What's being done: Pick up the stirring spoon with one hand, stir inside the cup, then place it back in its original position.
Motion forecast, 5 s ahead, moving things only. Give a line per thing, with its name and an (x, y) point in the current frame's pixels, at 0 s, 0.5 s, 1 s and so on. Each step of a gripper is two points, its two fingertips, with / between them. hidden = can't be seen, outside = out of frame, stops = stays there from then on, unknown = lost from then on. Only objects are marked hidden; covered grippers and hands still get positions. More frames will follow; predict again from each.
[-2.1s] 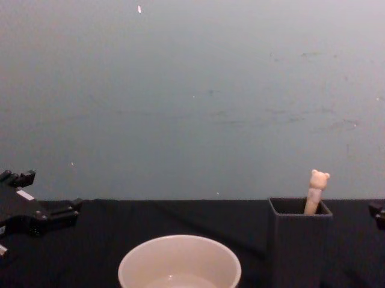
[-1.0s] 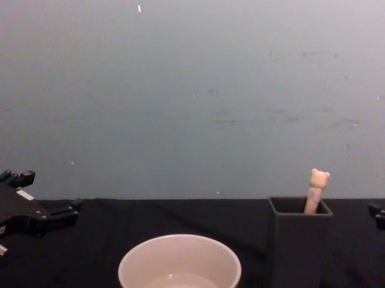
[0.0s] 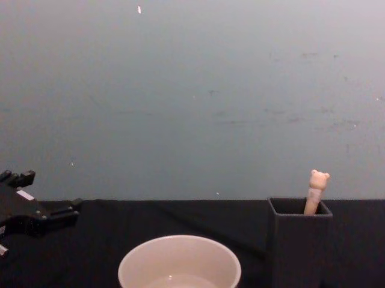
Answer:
metal spoon with bear-shaped handle: (305, 233) (305, 233) (305, 233) (305, 233) (305, 233) (305, 233) (305, 233) (307, 233) (309, 233) (309, 228) (304, 203)
robot's right gripper: outside (352, 203)/outside (318, 186)/(353, 172) (302, 189)/(336, 177) (298, 193)/(332, 180) (299, 192)/(332, 180) (302, 190)/(327, 181) (312, 187)/(321, 184) (313, 187)/(321, 185) (313, 186)/(321, 183) (320, 150)/(327, 149)

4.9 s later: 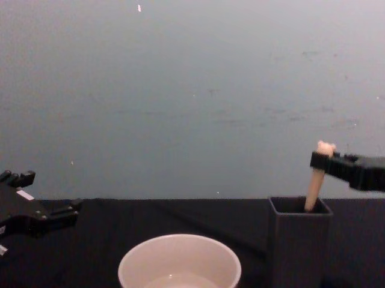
metal spoon with bear-shaped handle: (309, 208) (286, 184) (263, 159) (235, 167) (205, 215) (190, 233) (190, 228) (191, 223) (185, 225) (175, 231) (165, 238)
robot's right gripper: (317, 159)/(325, 158) (329, 93)/(337, 94) (297, 70)/(305, 71) (239, 115)/(247, 113) (206, 162)/(214, 157) (176, 187)/(184, 181) (156, 190)/(164, 185) (178, 173)/(186, 169) (197, 175)/(206, 171) (183, 194)/(191, 189) (161, 186)/(170, 181)

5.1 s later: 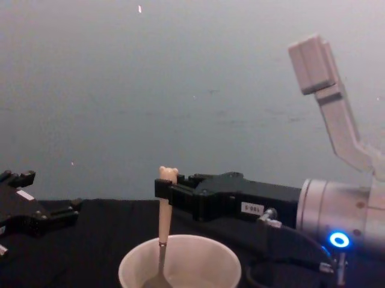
metal spoon with bear-shaped handle: (163, 239) (170, 241) (176, 244) (179, 244) (168, 231) (194, 228) (194, 244) (191, 247) (197, 236) (203, 225) (207, 214)
robot's right gripper: (162, 187)/(171, 183) (187, 184)/(195, 181) (200, 192)/(208, 188) (181, 193)/(189, 189) (171, 183)/(180, 179) (201, 177)/(209, 173) (204, 194)/(212, 190) (174, 195)/(183, 190) (189, 181)/(197, 177) (204, 189)/(213, 185) (198, 185)/(207, 182)

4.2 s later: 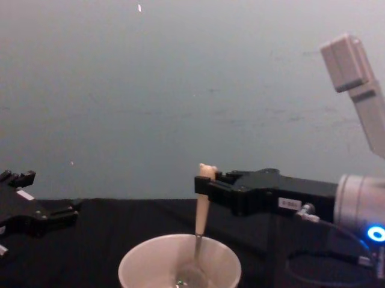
metal spoon with bear-shaped handle: (200, 232) (204, 221) (209, 209) (214, 197) (256, 176) (298, 154) (322, 149) (318, 167) (313, 193) (311, 213) (309, 227)
robot's right gripper: (200, 184)/(208, 179) (200, 191)/(208, 187) (200, 182)/(209, 179) (223, 149)/(231, 148) (259, 98)/(267, 99) (303, 72)/(311, 73) (342, 94)/(351, 95) (332, 118)/(340, 118) (323, 144)/(332, 144) (318, 170)/(327, 170) (314, 183)/(323, 182)

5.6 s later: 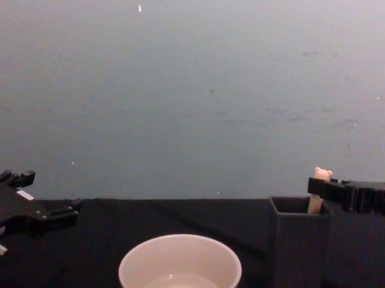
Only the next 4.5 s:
robot's right gripper: (315, 186)/(324, 185) (315, 186)/(324, 185) (309, 186)/(326, 184) (301, 187)/(334, 184) (297, 166)/(338, 161) (333, 124)/outside (342, 208)/outside (341, 215)/outside stops

